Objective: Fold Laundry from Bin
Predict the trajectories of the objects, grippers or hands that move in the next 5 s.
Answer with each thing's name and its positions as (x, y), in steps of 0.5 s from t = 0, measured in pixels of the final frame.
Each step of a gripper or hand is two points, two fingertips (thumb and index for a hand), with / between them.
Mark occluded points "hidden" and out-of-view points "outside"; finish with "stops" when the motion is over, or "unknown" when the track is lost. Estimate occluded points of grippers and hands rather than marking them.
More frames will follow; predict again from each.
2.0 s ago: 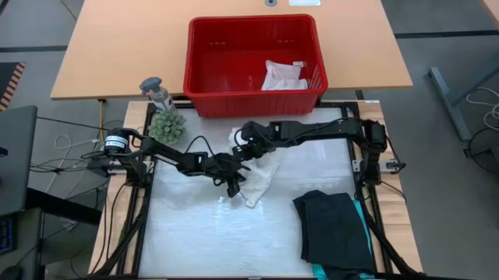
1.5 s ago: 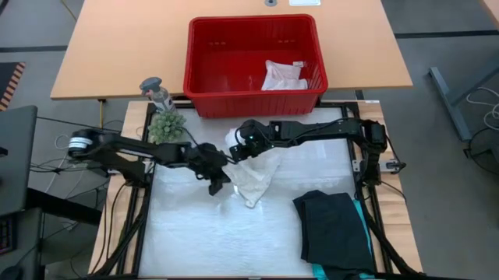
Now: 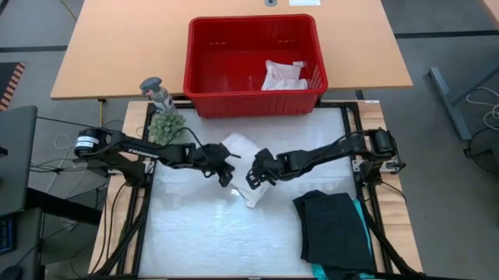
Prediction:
white terry towel: (245, 168) (245, 170) (245, 171) (246, 173) (247, 175) (248, 176) (249, 178) stops
robot's left gripper: (235, 169)/(235, 169) (226, 176)/(226, 176) (227, 177)/(227, 177) (229, 177)/(229, 177) (233, 163)/(233, 163) (235, 171)/(235, 171) stops
robot's right gripper: (256, 172)/(256, 172) (262, 181)/(263, 181) (257, 178)/(258, 177) (250, 187)/(250, 187) (250, 196)/(251, 196) (254, 193)/(255, 192) (262, 154)/(268, 146) (258, 163)/(265, 156) (257, 160)/(264, 154) (247, 153)/(253, 150) (241, 145)/(239, 143)

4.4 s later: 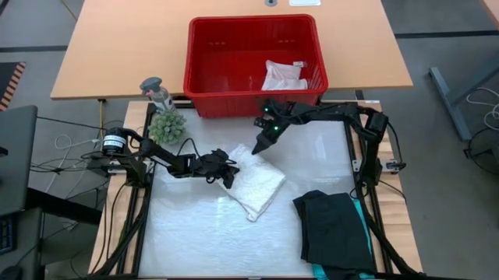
white terry towel: (251, 181) (251, 181) (251, 181) (251, 181) (251, 181) (251, 181) (249, 182) (247, 184) (244, 186) (245, 193) (244, 194)
robot's left gripper: (238, 173)/(238, 173) (238, 172)/(238, 172) (238, 173)/(238, 173) (237, 172)/(237, 172) (237, 172)/(237, 172) (237, 172)/(237, 172) (239, 172)/(239, 172) (232, 158)/(232, 158) (223, 161)/(226, 166) (227, 169)/(230, 175) (229, 173)/(230, 177)
robot's right gripper: (252, 155)/(256, 153) (242, 146)/(243, 145) (248, 143)/(241, 133) (259, 143)/(265, 131) (251, 152)/(259, 139) (249, 166)/(258, 155) (252, 164)/(254, 163) (249, 163)/(250, 162) (248, 169)/(249, 167) (246, 176)/(247, 174) (241, 174)/(242, 172)

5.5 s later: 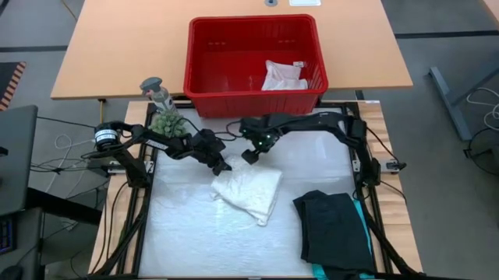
white terry towel: (249, 188) (248, 187) (248, 187) (247, 186) (245, 183) (252, 178) (266, 174) (281, 170) (297, 179) (308, 201) (317, 219)
robot's left gripper: (229, 173)/(229, 173) (228, 172)/(229, 172) (228, 172)/(229, 172) (229, 171)/(229, 172) (231, 169)/(231, 169) (234, 165)/(234, 165) (254, 160)/(254, 160) (267, 154)/(267, 154) (287, 160)/(287, 160) (300, 181)/(300, 181) (315, 194)/(315, 194)
robot's right gripper: (248, 163)/(259, 153) (266, 172)/(282, 167) (266, 188)/(282, 189) (263, 185)/(276, 190) (265, 183)/(266, 183) (269, 175)/(270, 175) (282, 171)/(283, 171) (300, 176)/(301, 176) (314, 180)/(316, 180) (326, 212)/(327, 212) (334, 234)/(336, 233)

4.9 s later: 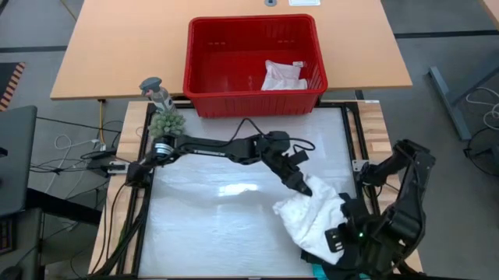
white terry towel: (316, 218) (322, 223) (324, 224) (331, 223) stops
robot's left gripper: (312, 193)/(312, 193) (324, 197)/(324, 197) (328, 195)/(328, 195) (332, 196)/(331, 201) (321, 178)/(322, 185) (303, 158)/(305, 164) (289, 142)/(290, 149) (255, 115)/(253, 126) (214, 102)/(213, 115) (191, 75)/(190, 86) (209, 89)/(210, 94)
robot's right gripper: (335, 230)/(337, 230) (333, 243)/(335, 243) (333, 245)/(335, 245) (350, 260)/(362, 256) (339, 250)/(347, 248) (321, 220)/(323, 219) (314, 194)/(314, 193) (316, 200)/(317, 199) (317, 195)/(319, 194) (319, 142)/(321, 140) (346, 87)/(347, 83)

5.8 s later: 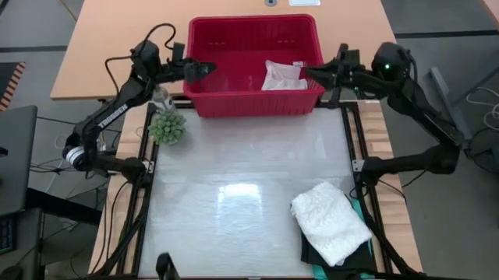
robot's left gripper: (216, 64)/(216, 66) (217, 57)/(219, 56) (217, 53)/(220, 52) (222, 53)/(224, 54) (228, 57)/(231, 60) (228, 57)/(231, 59) (227, 55)/(231, 57) (227, 58)/(231, 60) stops
robot's right gripper: (304, 73)/(305, 70) (305, 60)/(307, 57) (290, 65)/(290, 63) (302, 40)/(302, 38) (298, 46)/(300, 38) (297, 47)/(300, 37) (289, 49)/(291, 40) (286, 48)/(289, 40) (282, 48)/(285, 41) (276, 50)/(279, 44) (269, 61)/(275, 59)

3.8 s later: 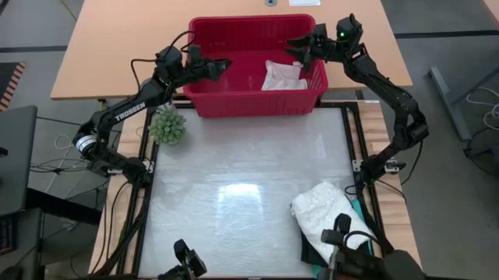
small pale pink cloth: (282, 76) (282, 76) (282, 76) (282, 76) (282, 76) (282, 76) (282, 76) (280, 73) (273, 62) (260, 47) (260, 107)
hand on the right: outside outside outside (281, 235)/(296, 221) (280, 226)/(295, 213) (282, 230)/(296, 217) (287, 234)/(296, 222) (293, 231)/(300, 222) (296, 229)/(303, 220) outside outside
robot's left gripper: (227, 59)/(231, 61) (228, 59)/(231, 61) (228, 60)/(231, 61) (228, 60)/(231, 61) (228, 61)/(232, 62) (228, 61)/(231, 62) (228, 61)/(231, 61) (227, 60)/(231, 60) (226, 59)/(230, 60) (227, 61)/(231, 62) (231, 71)/(230, 74)
robot's right gripper: (284, 48)/(287, 40) (279, 49)/(282, 42) (270, 55)/(274, 52) (266, 70)/(273, 68) (266, 69)/(273, 65) (274, 77)/(282, 73) (272, 85)/(279, 80) (277, 73)/(277, 73) (274, 48)/(274, 48) (269, 27)/(269, 27) (263, 91)/(263, 91)

